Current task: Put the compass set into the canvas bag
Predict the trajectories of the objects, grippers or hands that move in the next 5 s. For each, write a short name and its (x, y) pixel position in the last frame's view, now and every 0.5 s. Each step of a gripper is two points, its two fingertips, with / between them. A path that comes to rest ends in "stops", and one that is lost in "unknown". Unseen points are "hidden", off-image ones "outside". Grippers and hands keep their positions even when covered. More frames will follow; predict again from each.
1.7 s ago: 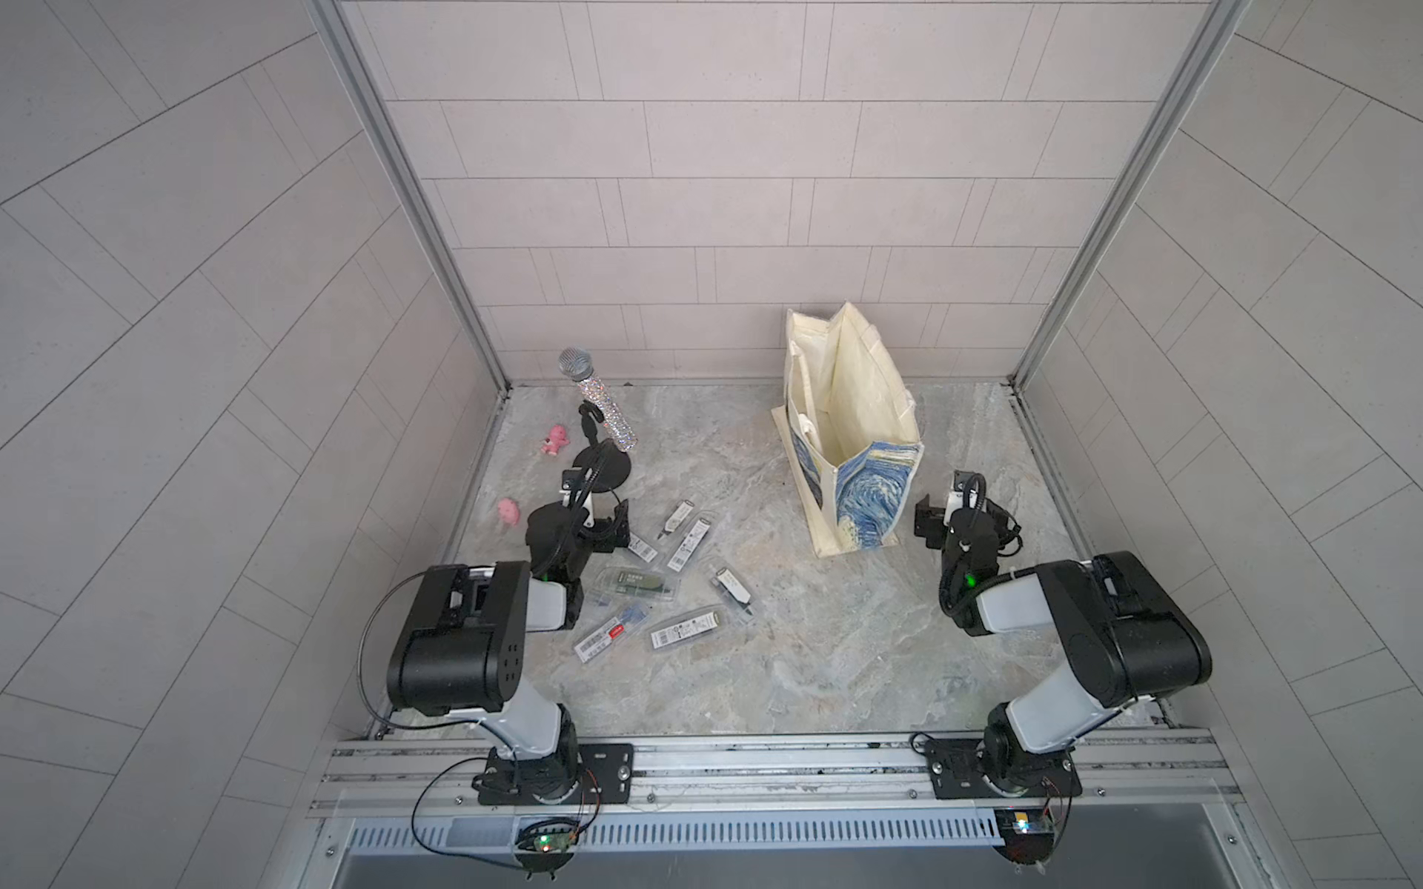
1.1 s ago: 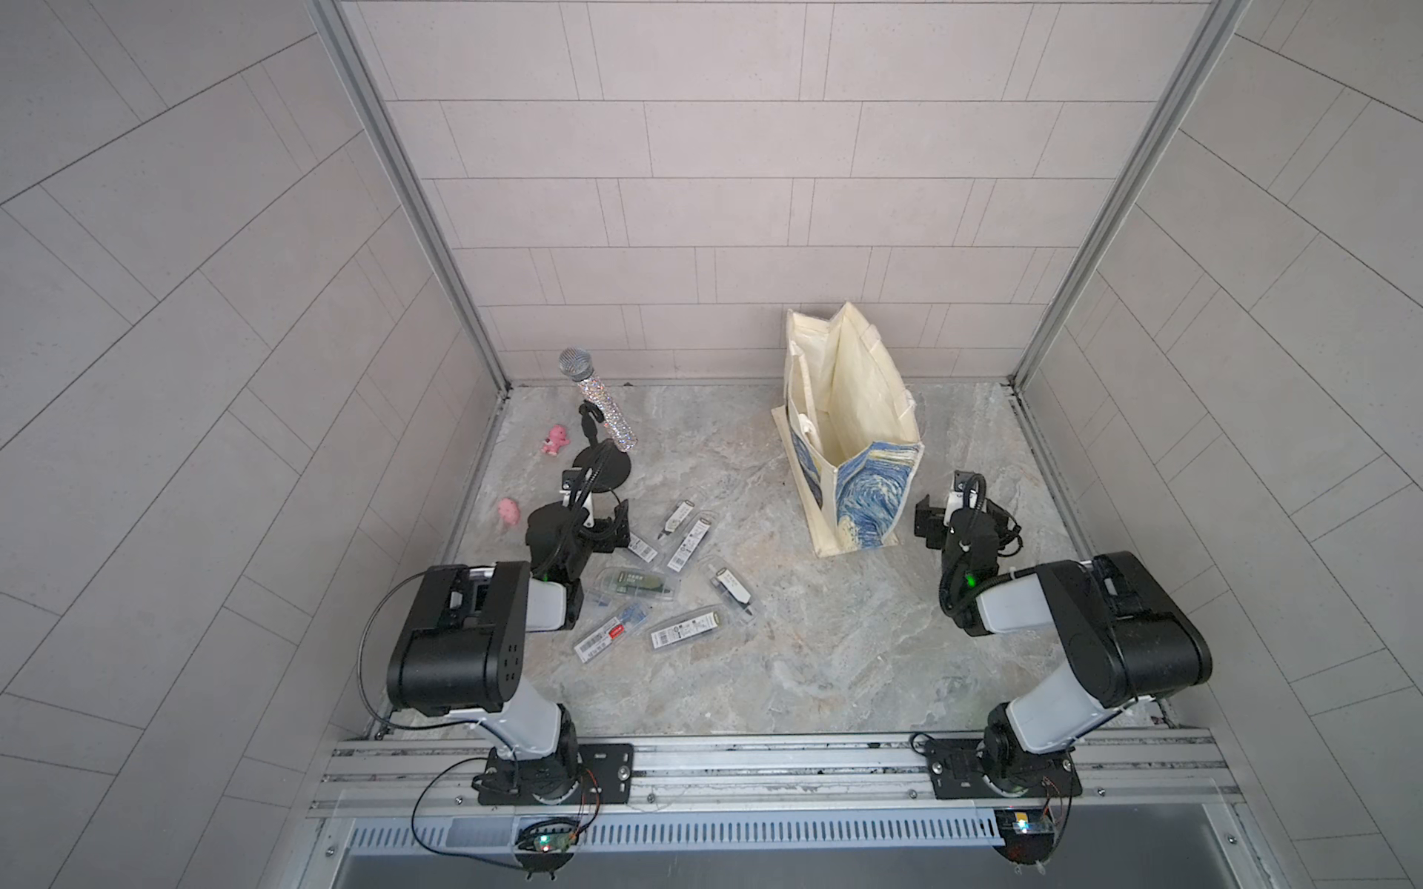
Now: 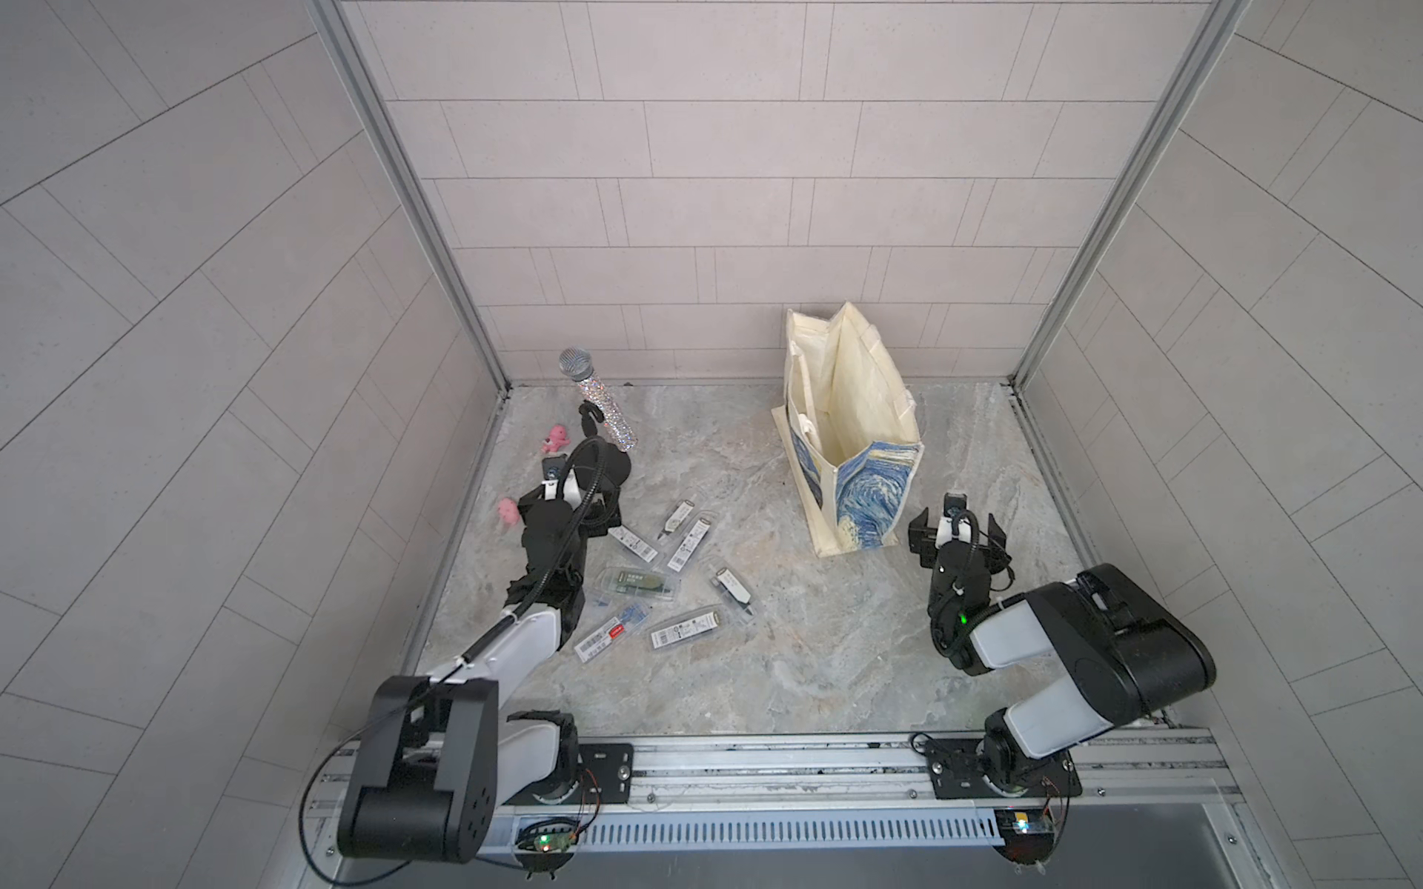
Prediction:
compass case with dark contents: (734, 591) (734, 591) (734, 591) (734, 591) (734, 591) (734, 591) (734, 591) (746, 581) (756, 565) (755, 507) (794, 401)
left gripper: (529, 489)/(602, 485) (613, 480)/(635, 470) (697, 471)/(667, 456) (712, 435)/(679, 423) (704, 423)/(682, 416) (694, 418)/(685, 416) (694, 418)/(685, 416) (695, 419)/(688, 417) (697, 420)/(690, 418) (697, 408)/(691, 406) (711, 403)/(705, 400)
right gripper: (923, 509)/(992, 513) (914, 511)/(962, 511) (905, 513)/(933, 509) (824, 570)/(851, 566) (764, 590)/(796, 579) (714, 598)/(751, 578) (720, 598)/(745, 581) (736, 589)/(756, 573) (748, 575)/(768, 559) (756, 526)/(775, 510) (797, 427)/(815, 413)

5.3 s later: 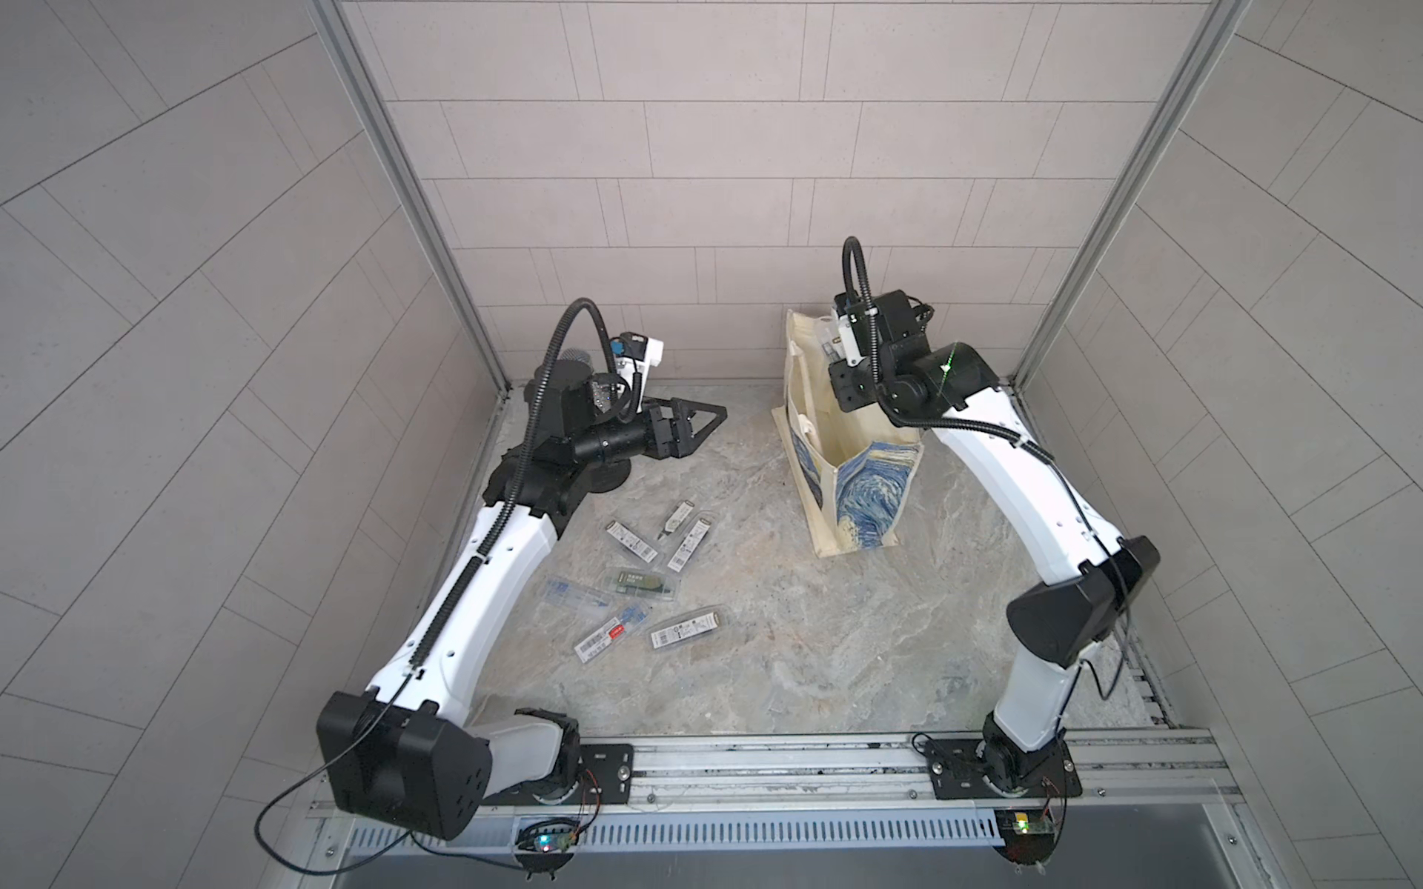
left gripper: (727, 411)/(718, 407) (740, 422)/(734, 418) (738, 427)/(734, 422) (736, 433)/(732, 429) (736, 436)/(732, 431) (734, 442)/(730, 438) (734, 440)/(729, 436) (718, 438)/(711, 433) (676, 473)/(667, 463) (656, 484)/(649, 474) (657, 486)/(651, 477)
right gripper: (834, 369)/(852, 358) (807, 400)/(825, 391) (821, 429)/(838, 420) (834, 451)/(852, 444) (829, 453)/(858, 442) (831, 431)/(862, 419) (845, 363)/(874, 356) (826, 416)/(853, 406) (766, 618)/(779, 590) (722, 653)/(722, 616) (705, 649)/(699, 612)

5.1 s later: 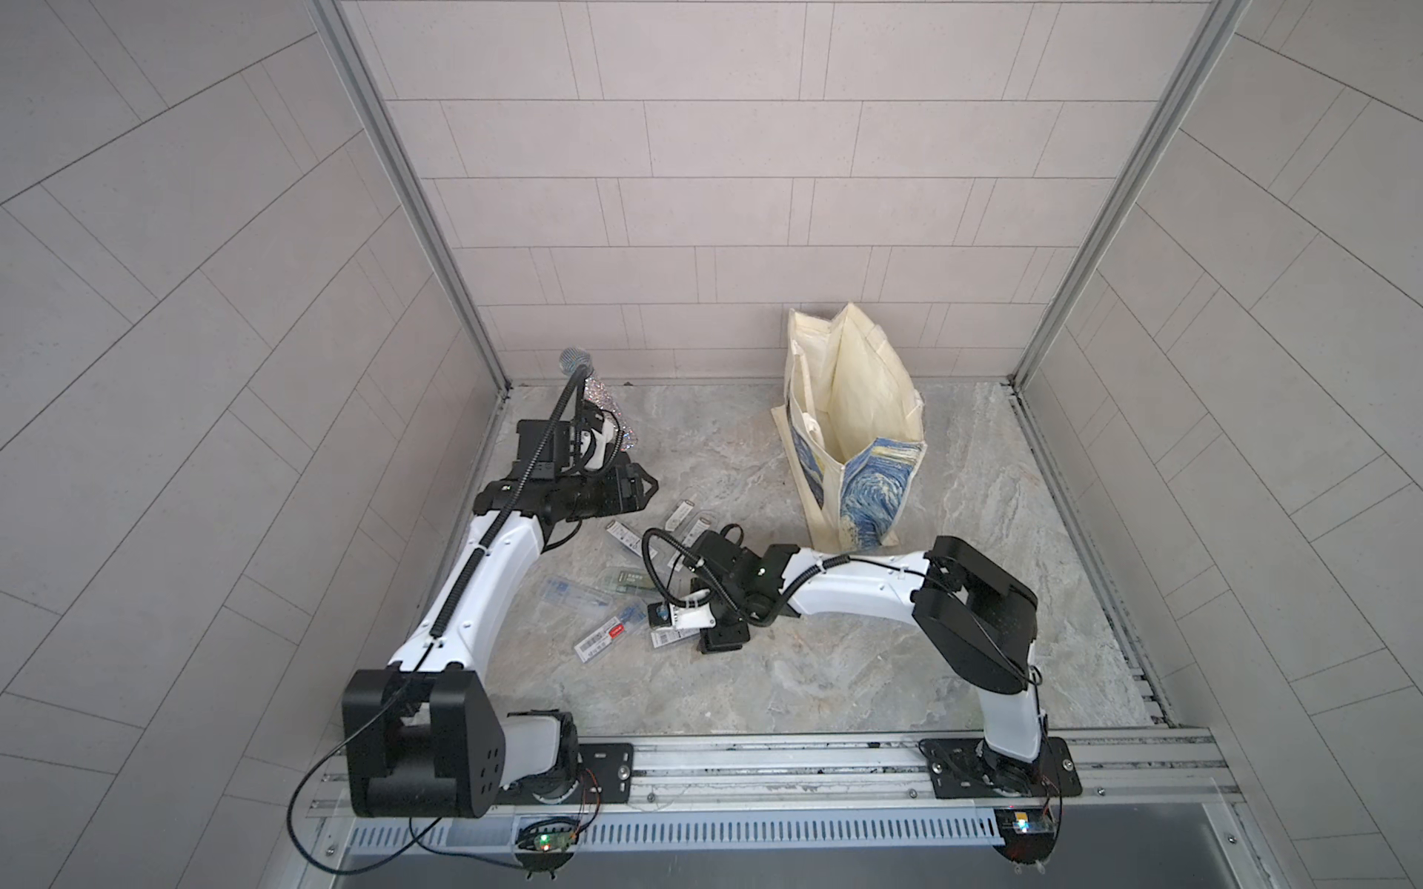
wide white-labelled compass case: (683, 629) (683, 629) (705, 584) (727, 539) (749, 493) hidden hidden hidden hidden hidden hidden
left gripper: (658, 487)/(651, 478) (660, 487)/(654, 478) (664, 482)/(657, 474) (668, 478)/(661, 470) (672, 473)/(665, 467) (724, 461)/(719, 454) (762, 453)/(758, 446) (760, 458)/(755, 452) (758, 461)/(753, 454) (756, 464)/(752, 457) (725, 498)/(729, 485)
right gripper: (703, 649)/(696, 611) (694, 640)/(687, 616) (714, 600)/(714, 577) (735, 560)/(742, 539) (756, 520)/(769, 500) (789, 452)/(805, 437) (816, 409)/(833, 399) (825, 435)/(843, 427) (835, 445)/(855, 436) (823, 415)/(850, 406) (830, 398)/(858, 394)

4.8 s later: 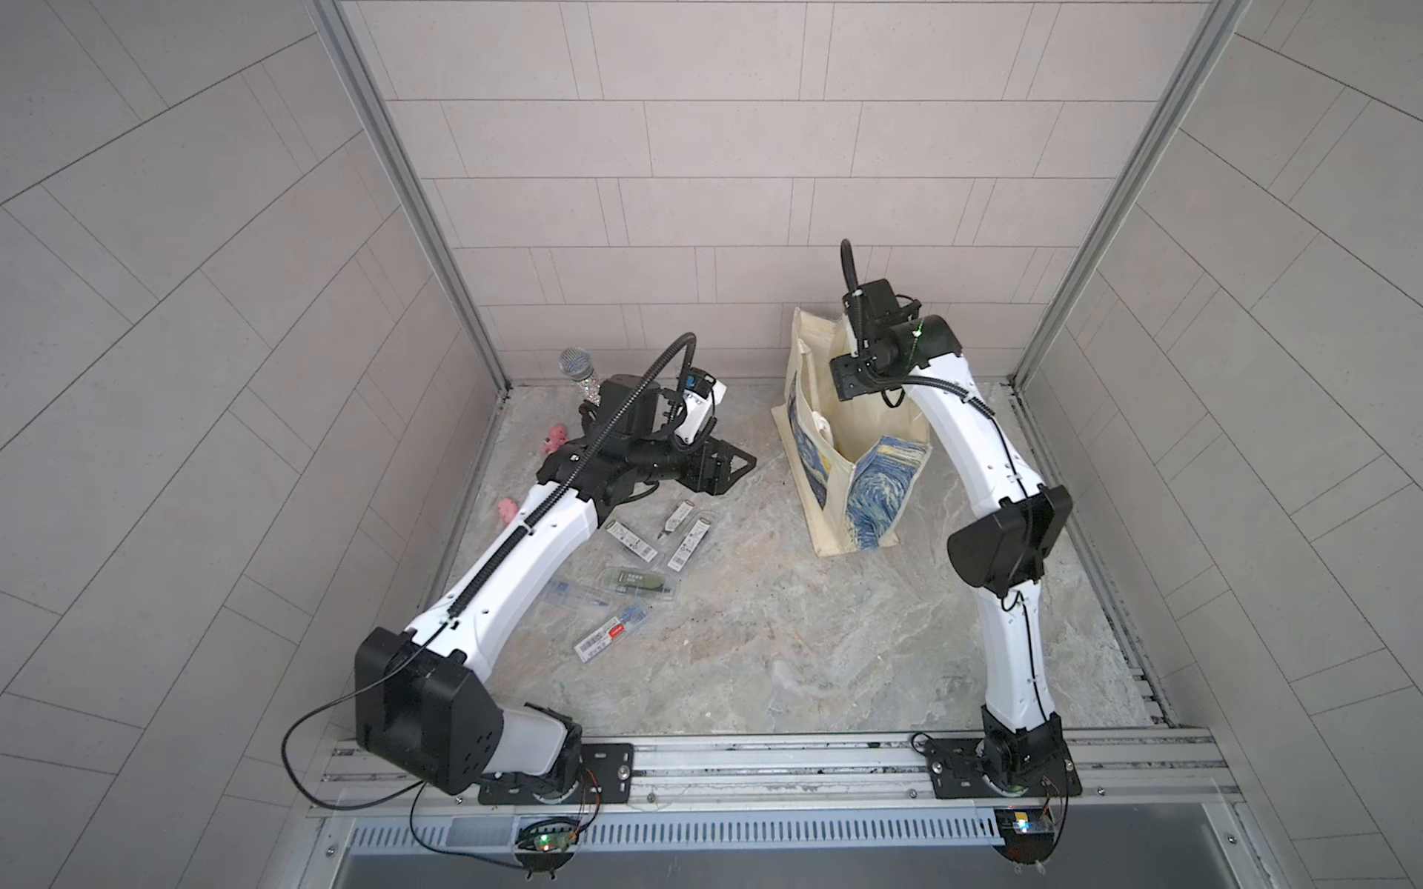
slim white-labelled compass case: (689, 545) (689, 545) hidden hidden hidden (696, 507) (709, 493) (734, 468) (739, 465) (739, 460) (765, 434)
left gripper: (756, 465)/(751, 458) (689, 536)/(704, 516) (676, 562)/(703, 562) (677, 545)/(701, 554) (681, 534)/(702, 541) (685, 523)/(704, 528) (699, 510)/(717, 514) (721, 494)/(739, 499) (729, 490)/(748, 493) (728, 489)/(750, 493) (737, 493)/(761, 498)
right gripper: (832, 371)/(860, 364) (828, 429)/(855, 428) (803, 516)/(829, 509) (807, 509)/(834, 500) (808, 502)/(835, 494) (809, 495)/(836, 487) (795, 481)/(820, 473) (769, 461)/(789, 450) (744, 455)/(759, 444) (735, 453)/(744, 444) (769, 416)/(774, 409)

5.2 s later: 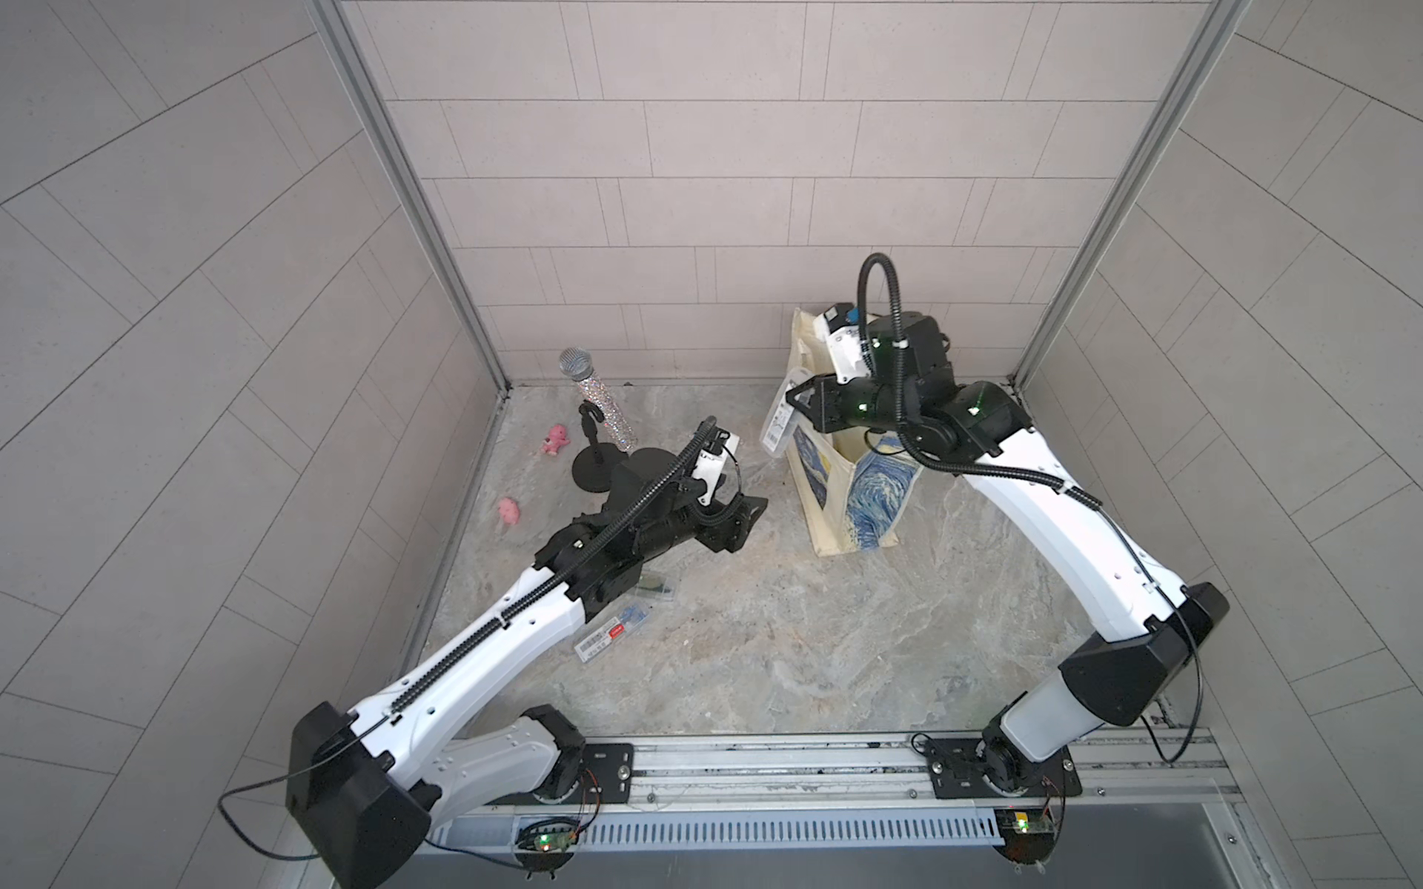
slim white-labelled compass case: (778, 422) (856, 373) hidden hidden hidden hidden hidden hidden hidden hidden hidden
left gripper: (743, 496)/(767, 500) (765, 476)/(769, 482) (763, 476)/(767, 482) (761, 474)/(765, 478) (758, 473)/(763, 480) (756, 473)/(761, 480) (756, 473)/(760, 480) (755, 474)/(760, 481) (754, 475)/(759, 482) (744, 482)/(750, 488) (668, 533)/(687, 528)
right gripper: (785, 398)/(789, 391) (854, 359)/(863, 350) (823, 397)/(834, 391) (821, 417)/(832, 410) (821, 422)/(834, 415) (815, 413)/(845, 430) (820, 407)/(850, 426) (846, 407)/(873, 421) (873, 407)/(896, 416) (891, 412)/(912, 419) (854, 454)/(879, 476)

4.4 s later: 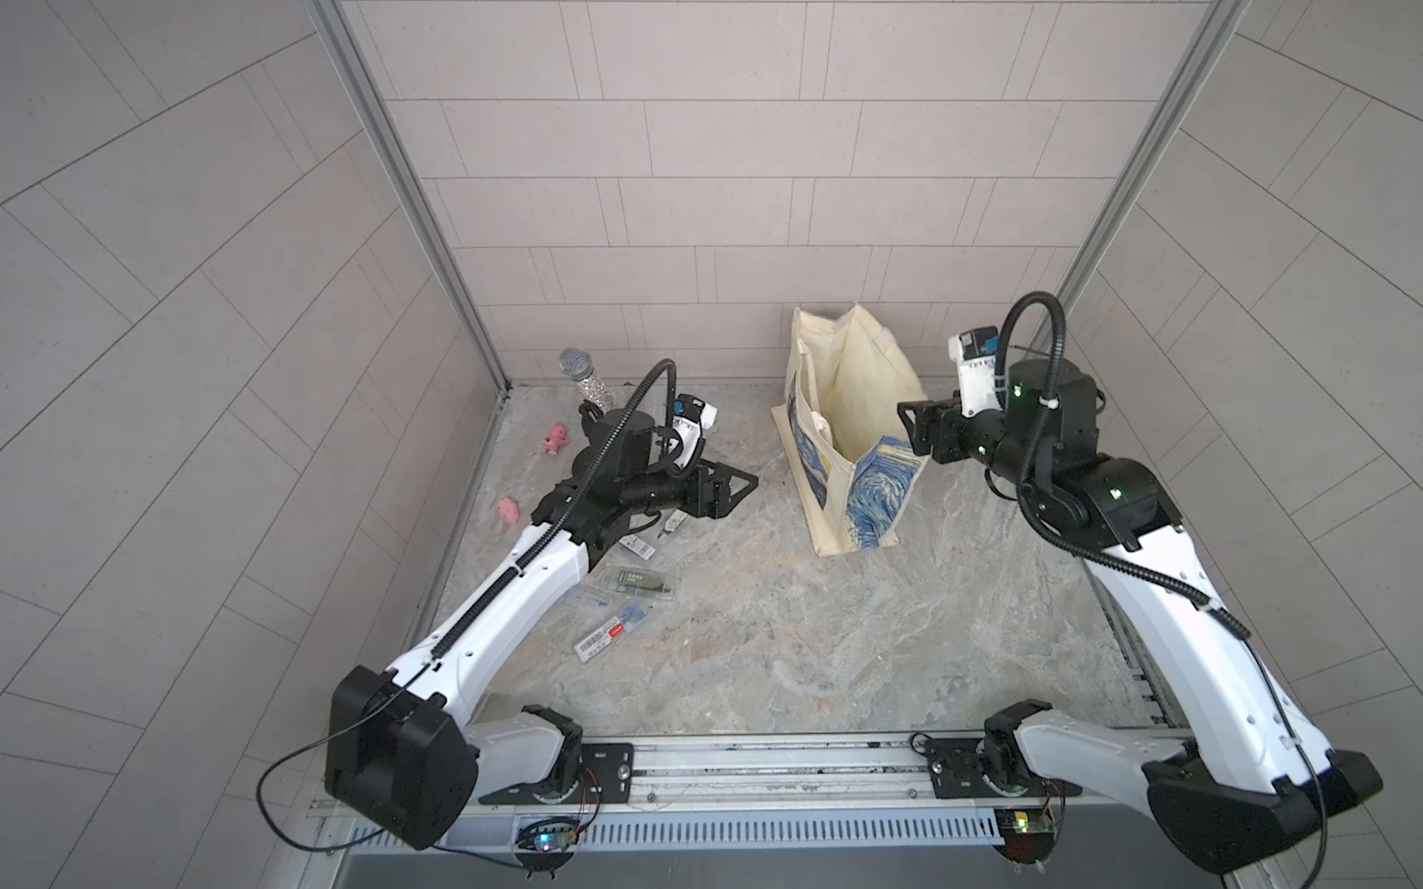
clear case with blue compass: (578, 593) (578, 593) (578, 593) (578, 593) (578, 593) (584, 596) (590, 595) (598, 575) (616, 545) (657, 515) (688, 496)
left gripper: (754, 476)/(758, 482) (678, 526)/(695, 523) (602, 577)/(633, 563) (542, 620)/(605, 567) (546, 622)/(599, 567) (556, 608)/(586, 577) (563, 596)/(582, 576) (572, 574)/(589, 554) (594, 542)/(610, 522) (639, 509)/(654, 489) (671, 485)/(686, 467)
right gripper: (896, 407)/(916, 411) (859, 448)/(884, 469) (821, 490)/(851, 526) (812, 498)/(845, 540) (810, 498)/(845, 540) (807, 499)/(844, 540) (800, 502)/(838, 541) (780, 509)/(817, 545) (745, 518)/(782, 551) (713, 520)/(747, 549) (700, 516)/(729, 536)

